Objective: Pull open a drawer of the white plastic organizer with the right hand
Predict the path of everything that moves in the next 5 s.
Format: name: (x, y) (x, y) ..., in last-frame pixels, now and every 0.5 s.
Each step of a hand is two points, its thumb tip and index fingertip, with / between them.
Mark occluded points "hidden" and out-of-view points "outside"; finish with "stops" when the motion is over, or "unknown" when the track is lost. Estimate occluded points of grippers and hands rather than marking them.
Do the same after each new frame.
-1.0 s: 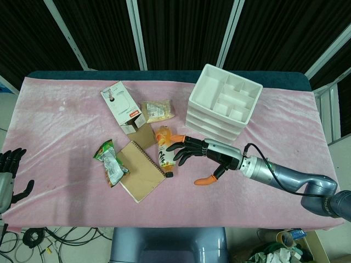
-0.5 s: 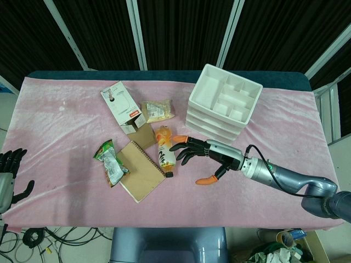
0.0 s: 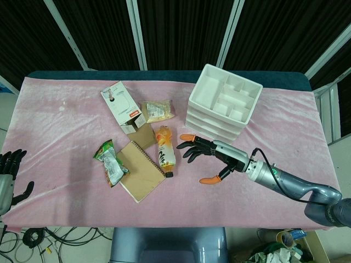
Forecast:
right robot hand: (200, 181)/(180, 137) (201, 168)/(193, 130) (202, 166)/(195, 132) (204, 160)/(201, 127) (207, 154)/(207, 120) (207, 152)/(208, 119) (204, 152)/(206, 119) (202, 151)/(205, 117) (200, 151)/(203, 118) (198, 152)/(202, 118) (197, 155)/(199, 121)

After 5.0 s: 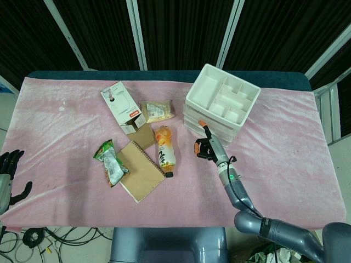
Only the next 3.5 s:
clear plastic drawer: (219, 106) (215, 112) (211, 118) (208, 123) (206, 126) stops
right robot hand: (197, 155)/(199, 121) (194, 160)/(195, 127) (191, 166)/(190, 131) (189, 172)/(187, 137) (190, 175)/(187, 140) (193, 179)/(189, 145) (199, 189)/(193, 154) (223, 202)/(212, 168)

